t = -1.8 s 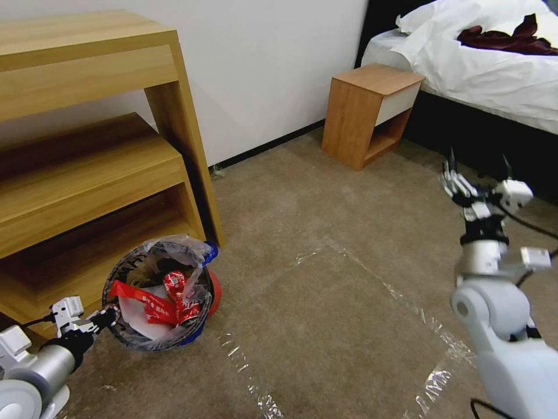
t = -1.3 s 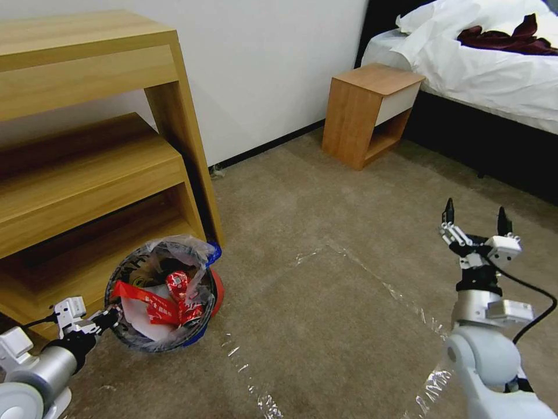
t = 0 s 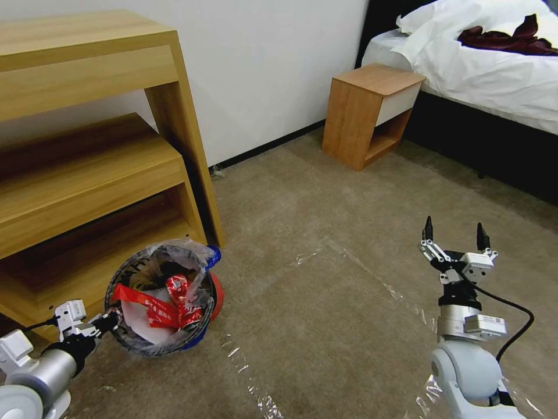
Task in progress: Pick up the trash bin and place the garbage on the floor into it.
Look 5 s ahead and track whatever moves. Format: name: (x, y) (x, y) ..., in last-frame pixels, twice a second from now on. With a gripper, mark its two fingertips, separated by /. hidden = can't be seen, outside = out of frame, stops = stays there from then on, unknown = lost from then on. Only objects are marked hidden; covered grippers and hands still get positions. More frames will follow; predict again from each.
robot's right gripper: (481, 225)/(431, 218) (480, 225)/(430, 218) (476, 226)/(426, 219) (470, 227)/(421, 220) (469, 227)/(420, 220) (466, 227)/(418, 220) (465, 227)/(416, 221) (462, 227)/(414, 221) stops

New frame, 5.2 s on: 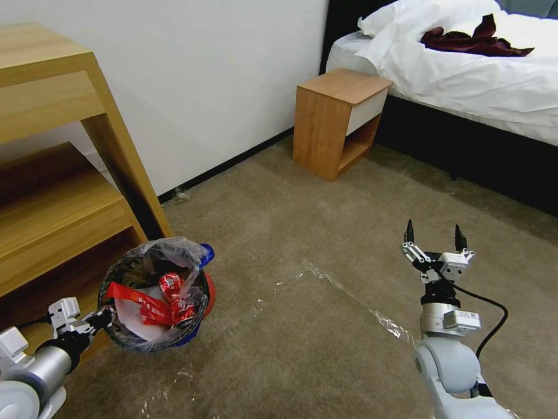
red trash bin with plastic liner: (156, 295) (157, 295) (157, 296) (157, 294) (156, 294) (159, 296) (162, 298) (167, 302) (170, 306) (171, 311) (173, 320)
robot's left gripper: (121, 298)/(121, 298) (121, 298)/(122, 298) (122, 298)/(122, 298) (121, 297)/(121, 297) (121, 297)/(121, 297) (121, 296)/(121, 296) (123, 298)/(123, 298) (131, 304)/(131, 304) (134, 307)/(134, 307) (135, 309)/(135, 309) (137, 319)/(137, 319)

